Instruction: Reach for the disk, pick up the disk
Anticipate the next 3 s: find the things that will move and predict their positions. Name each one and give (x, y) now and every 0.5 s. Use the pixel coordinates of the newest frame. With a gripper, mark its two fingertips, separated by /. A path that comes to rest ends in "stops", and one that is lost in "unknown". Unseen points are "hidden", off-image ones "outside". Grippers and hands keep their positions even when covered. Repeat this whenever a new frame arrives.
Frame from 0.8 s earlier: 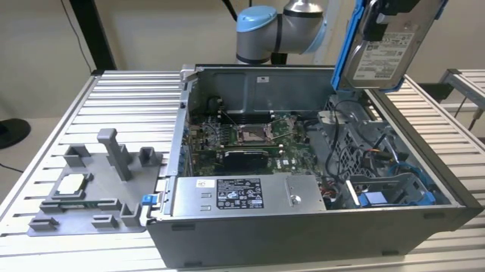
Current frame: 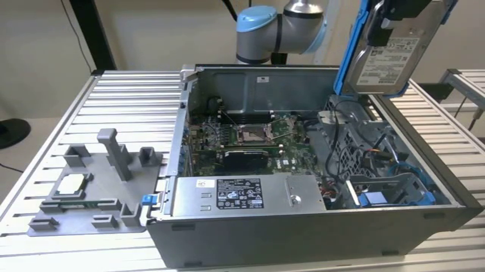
hard disk in blue caddy: (394, 38) (400, 43) (406, 49) (414, 57) (422, 66) (430, 77) (437, 88)
robot gripper: (377, 45)/(376, 37) (383, 51)/(381, 43) (389, 58)/(387, 49) (397, 66)/(395, 57) (407, 76)/(405, 67) (420, 88)/(416, 79) (432, 100)/(428, 91)

